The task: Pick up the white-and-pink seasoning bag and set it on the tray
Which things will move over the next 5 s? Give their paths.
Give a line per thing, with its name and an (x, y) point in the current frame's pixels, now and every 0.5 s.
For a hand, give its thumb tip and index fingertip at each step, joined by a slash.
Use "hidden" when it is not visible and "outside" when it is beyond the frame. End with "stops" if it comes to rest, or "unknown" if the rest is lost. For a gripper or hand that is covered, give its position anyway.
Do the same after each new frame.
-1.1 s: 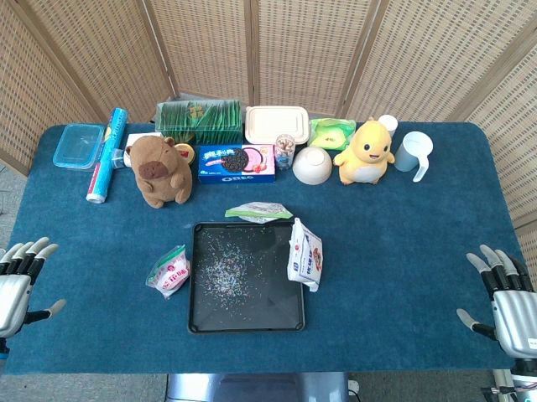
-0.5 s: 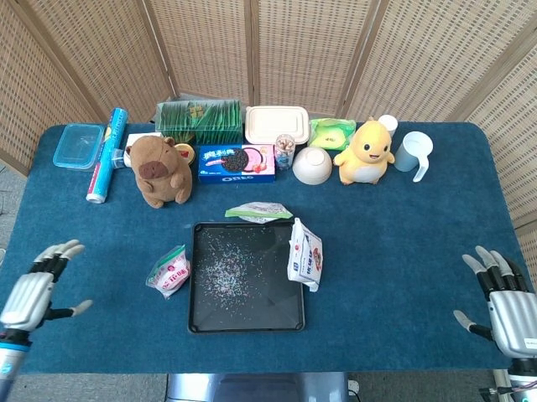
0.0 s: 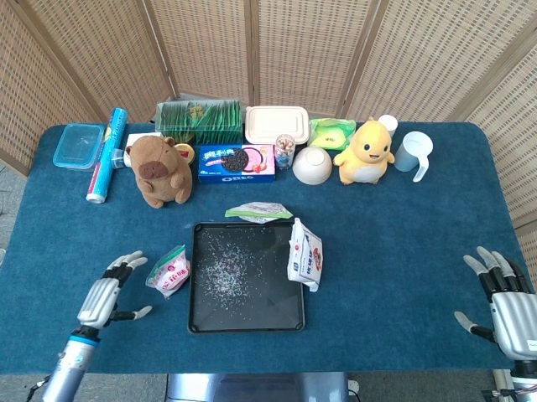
white-and-pink seasoning bag: (169, 272) (169, 272) (169, 272) (167, 265) (160, 264) (161, 265) (175, 262) (179, 257) (182, 255) (184, 251) (181, 245)
left robot hand: (151, 307)/(147, 260) (174, 300)/(169, 254) (180, 293)/(172, 253) (173, 283)/(163, 251) (158, 279)/(160, 250) (150, 271)/(170, 255) (162, 262)/(190, 262) (163, 255)/(197, 257) (161, 248)/(198, 248) (164, 245)/(198, 242) (162, 241)/(195, 237)

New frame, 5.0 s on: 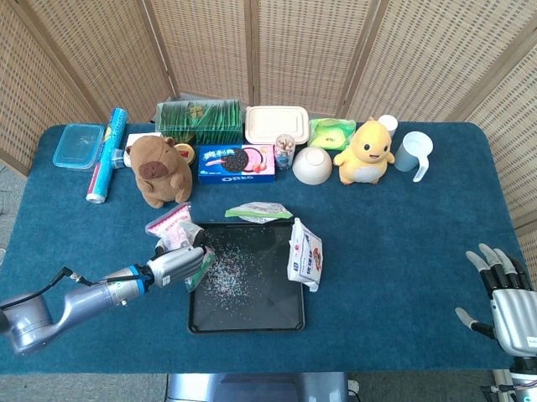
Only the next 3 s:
white-and-pink seasoning bag: (181, 245) (186, 250) (173, 250) (159, 248) (163, 253) (176, 265) (175, 269)
left robot hand: (162, 241)/(195, 237) (168, 248)/(201, 244) (156, 257)/(177, 239) (148, 265)/(155, 237) (154, 270)/(153, 233) (149, 274)/(144, 223) (129, 274)/(123, 221)

